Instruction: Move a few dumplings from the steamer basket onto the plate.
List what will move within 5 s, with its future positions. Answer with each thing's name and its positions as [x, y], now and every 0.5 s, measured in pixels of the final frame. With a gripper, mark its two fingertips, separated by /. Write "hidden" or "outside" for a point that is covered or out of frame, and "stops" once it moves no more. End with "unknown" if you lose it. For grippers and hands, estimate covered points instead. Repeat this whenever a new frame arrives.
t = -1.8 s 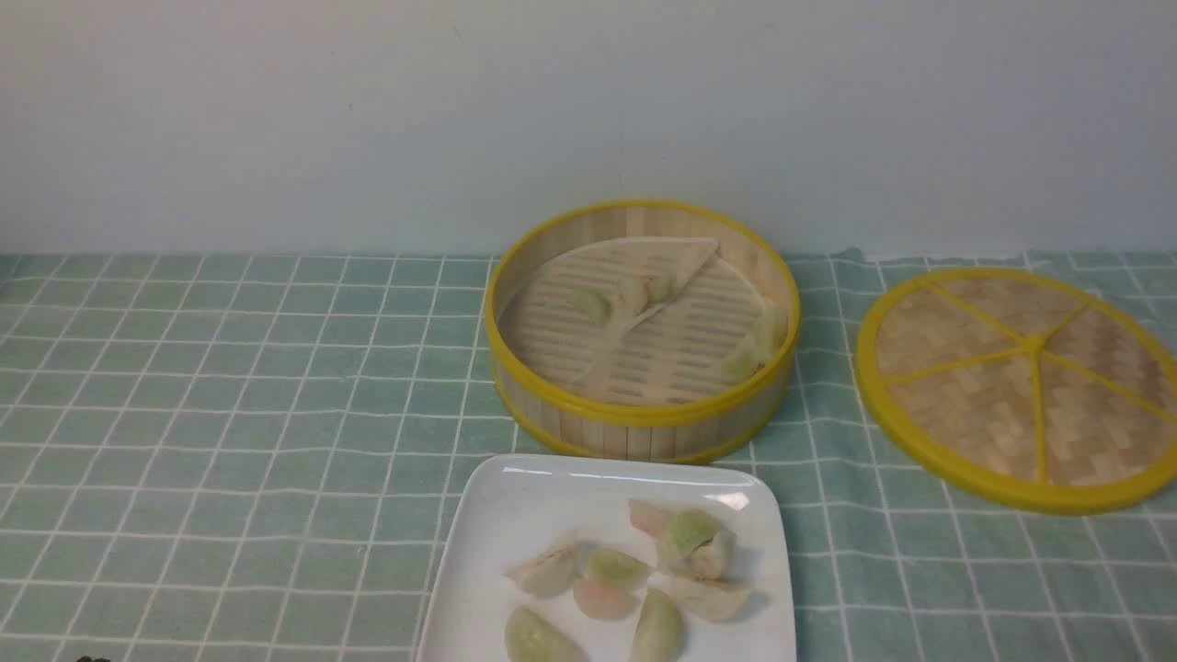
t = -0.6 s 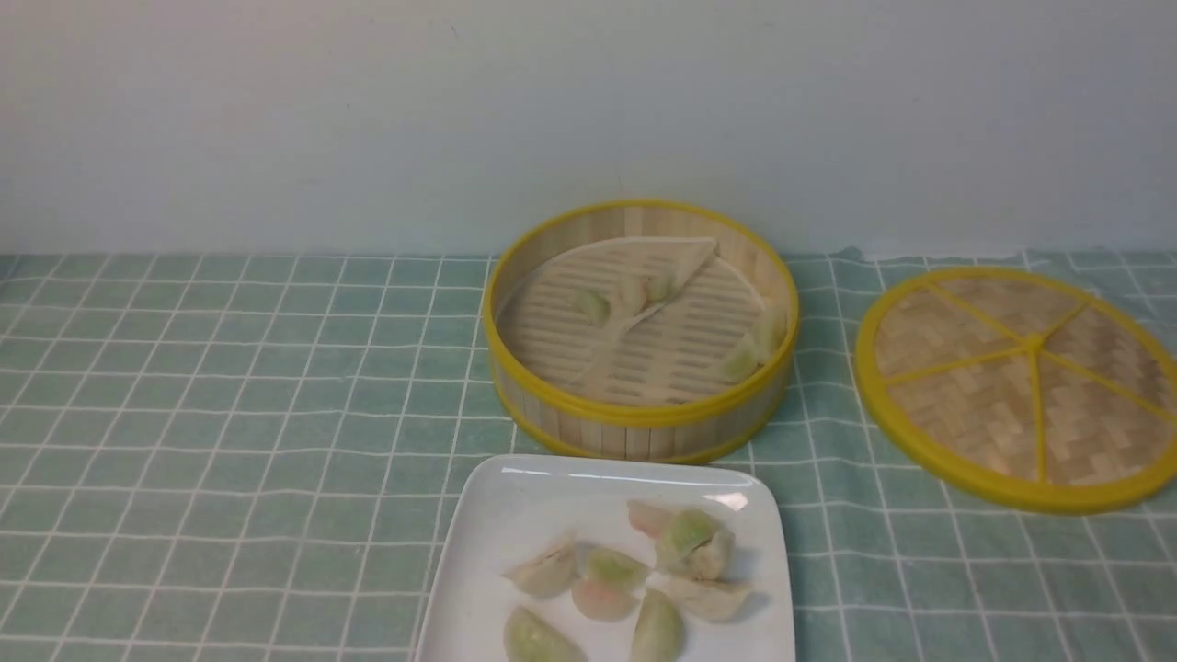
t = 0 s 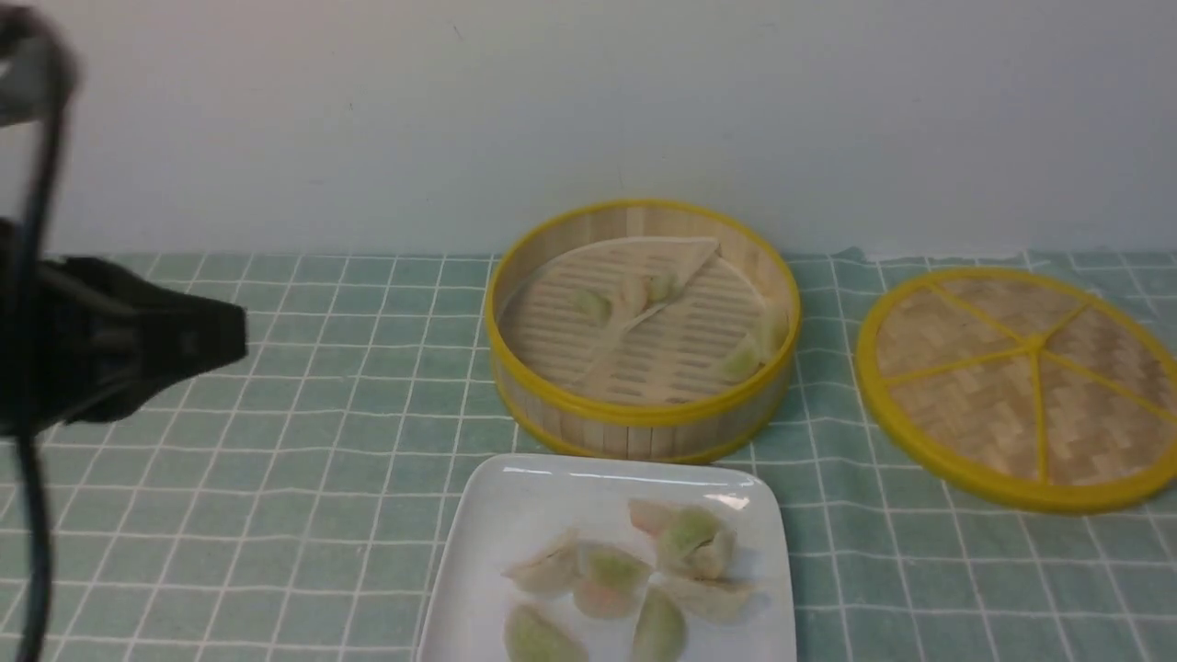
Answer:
green dumpling: [590, 305] [590, 305] [590, 305] hidden hidden [557, 193] [489, 495] [516, 502] [533, 508] stops
robot's left gripper: [227, 333]/[227, 333] [491, 282]/[491, 282] [578, 265]/[580, 265] [575, 277]/[626, 308] [572, 303]/[600, 319] [554, 180]/[589, 197] [490, 480]/[524, 501] [487, 493]/[545, 524] [447, 363]/[447, 363] [218, 517]/[218, 517] outside
robot's right gripper: outside outside outside outside outside outside outside outside [1047, 358]/[1048, 358] [729, 269]/[740, 263] [647, 288]/[684, 265]

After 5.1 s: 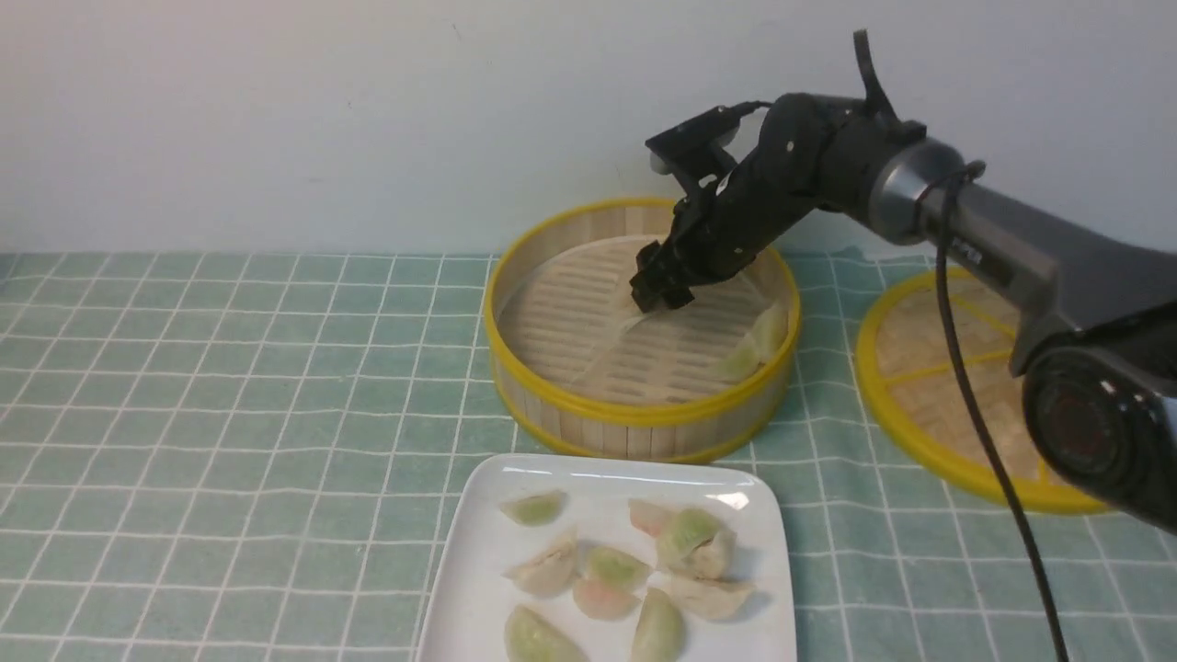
green dumpling: hidden hidden hidden [728, 482] [715, 598] [710, 627] stops
robot's left gripper: outside outside outside outside outside outside outside outside outside outside [89, 654]/[89, 654]
robot's right gripper: [641, 299]/[678, 277] [629, 301]/[645, 291] [668, 262]/[684, 252] [740, 324]/[760, 314] [671, 607]/[700, 583] [745, 401]/[762, 388] outside outside outside stops

